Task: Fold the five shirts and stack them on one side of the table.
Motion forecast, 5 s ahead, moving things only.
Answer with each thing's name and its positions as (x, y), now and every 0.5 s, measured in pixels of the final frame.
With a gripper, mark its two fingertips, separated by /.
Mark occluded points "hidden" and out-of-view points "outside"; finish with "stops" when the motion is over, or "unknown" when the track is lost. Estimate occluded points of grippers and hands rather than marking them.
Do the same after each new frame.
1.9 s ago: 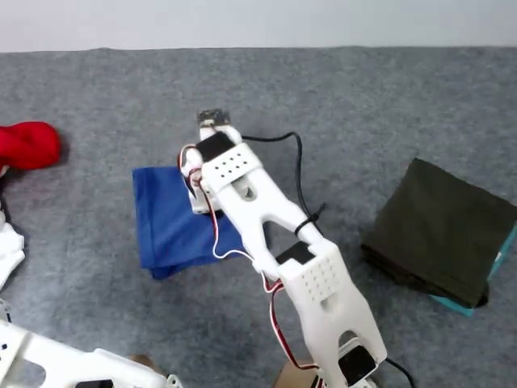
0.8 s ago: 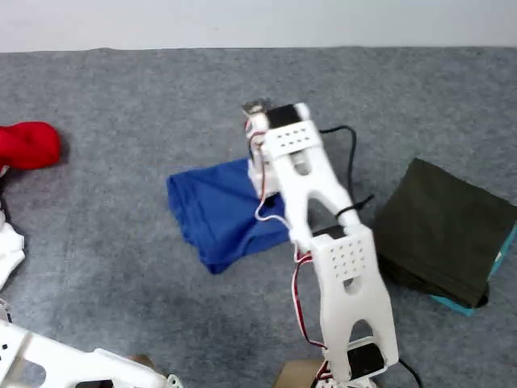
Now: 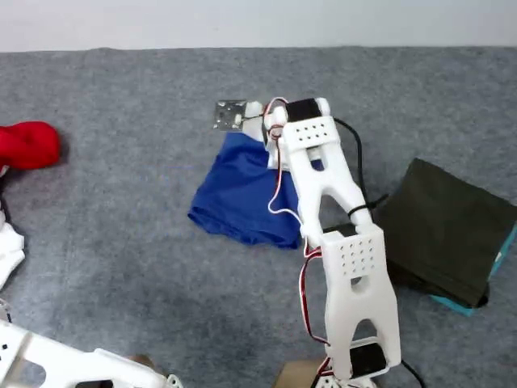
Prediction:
blue folded shirt: (258, 188) (258, 188) (258, 188) (258, 188) (257, 189) (257, 189) (257, 189) (257, 189) (258, 189) (280, 188) (331, 185)
right gripper: (295, 176)/(297, 168) (286, 160)/(305, 144) (233, 199)/(252, 182) (221, 208)/(242, 193) (238, 186)/(264, 175) (253, 170)/(284, 165) (255, 178)/(290, 186) (254, 180)/(283, 190) (264, 184)/(279, 188) (291, 182)/(299, 183) (336, 171)/(344, 172)

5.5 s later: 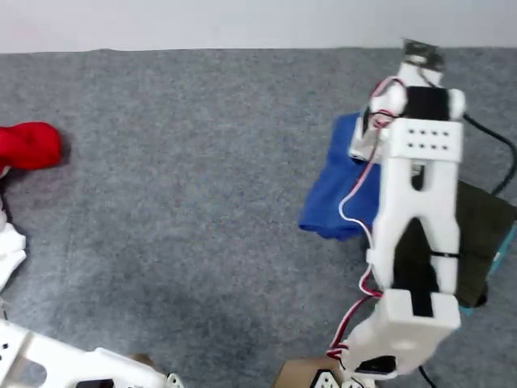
blue folded shirt: (381, 182) (432, 196) (435, 221) (435, 226) stops
white printed shirt: (6, 247) (6, 247) (6, 247) (6, 247) (6, 247) (6, 247) (6, 247) (6, 247) (6, 247) (6, 247) (5, 228)
right gripper: (381, 160)/(389, 162) (432, 178)/(440, 180) (448, 202)/(456, 205) (473, 213)/(497, 226) (480, 211)/(502, 225) (487, 227)/(506, 239) (461, 223)/(481, 231) (435, 223)/(454, 228) (414, 231)/(429, 233) (394, 239)/(404, 238) (389, 241)/(399, 239)

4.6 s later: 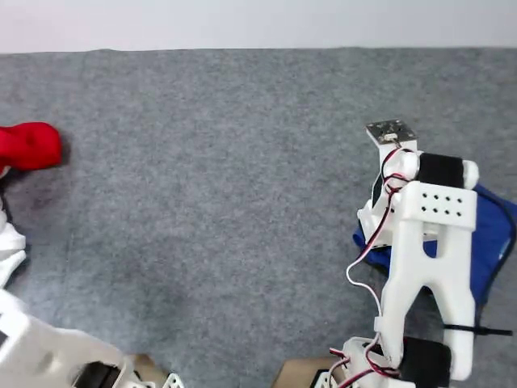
white printed shirt: (6, 247) (5, 224) (3, 200) (85, 184) (134, 192) (90, 228) (87, 231) (87, 231) (94, 220) (118, 213) (150, 229)
left gripper: outside outside outside outside (92, 134)/(84, 133) (41, 197)/(34, 198) (40, 220)/(22, 218) (84, 226)/(60, 221) (105, 191)/(97, 189) (154, 169)/(140, 161) (179, 207)/(151, 189)
right gripper: (389, 241)/(399, 239) (389, 241)/(399, 239) (389, 241)/(399, 239) (389, 241)/(399, 239) (377, 242)/(386, 240) (357, 244)/(366, 240) stops

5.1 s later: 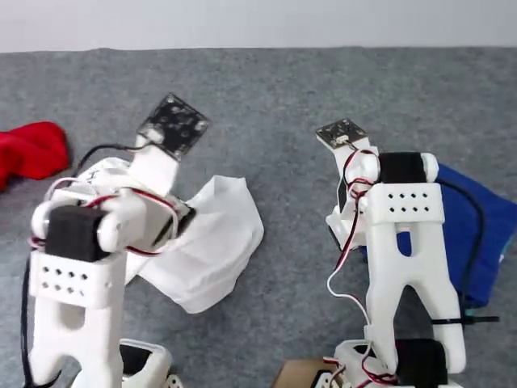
white printed shirt: (157, 233) (157, 233) (157, 233) (157, 233) (157, 233) (157, 233) (155, 231) (152, 230) (143, 233) stops
left gripper: (184, 214)/(153, 194) (154, 239)/(132, 216) (124, 264)/(110, 238) (101, 285)/(93, 257) (100, 280)/(96, 267) (102, 276)/(99, 269) (83, 265)/(81, 257) (65, 257)/(62, 250) (50, 266)/(45, 260) (44, 270)/(39, 264) (43, 267)/(38, 260)
right gripper: (355, 244)/(364, 240) (350, 247)/(360, 241) (344, 250)/(357, 242) (338, 252)/(353, 242) (336, 252)/(352, 242) (336, 252)/(352, 242) (332, 241)/(350, 230) (316, 228)/(336, 216) (251, 209)/(271, 196) (214, 212)/(234, 196) (209, 217)/(222, 207)

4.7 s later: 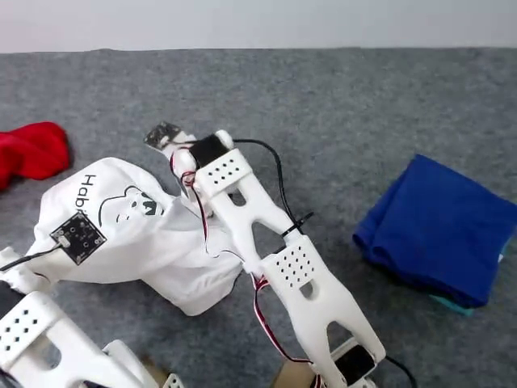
white printed shirt: (139, 234) (139, 234) (151, 204) (136, 217) (115, 243) (93, 268) (99, 270) (101, 241) (105, 255) stops
left gripper: (44, 270)/(39, 264) (42, 265)/(37, 258) (15, 223)/(9, 220) (7, 209)/(2, 207) (6, 203)/(1, 203) (5, 197)/(1, 199) (39, 191)/(31, 191) (29, 144)/(21, 145) outside outside outside
right gripper: (207, 218)/(226, 202) (211, 217)/(219, 209) (222, 146)/(228, 140) (288, 114)/(296, 110) (367, 97)/(377, 93) (446, 79)/(459, 77) (346, 129)/(355, 123) (292, 191)/(302, 183) (220, 221)/(239, 204) (129, 241)/(150, 221) (117, 281)/(138, 259)

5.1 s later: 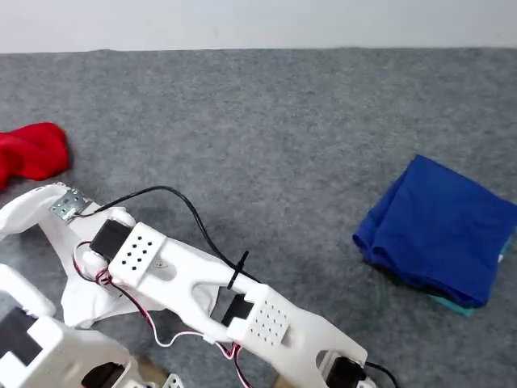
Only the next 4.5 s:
white printed shirt: (105, 257) (105, 257) (105, 257) (105, 259) (103, 260) (106, 256) (127, 236) (133, 234) (132, 234) (138, 230)
right gripper: (115, 289)/(136, 267) (116, 287)/(137, 265) (120, 283)/(139, 262) (110, 294)/(125, 277) (111, 291)/(121, 280) (123, 274)/(129, 268) (173, 210)/(179, 205) (189, 205)/(196, 200) (182, 211)/(189, 205) (197, 189)/(203, 184)

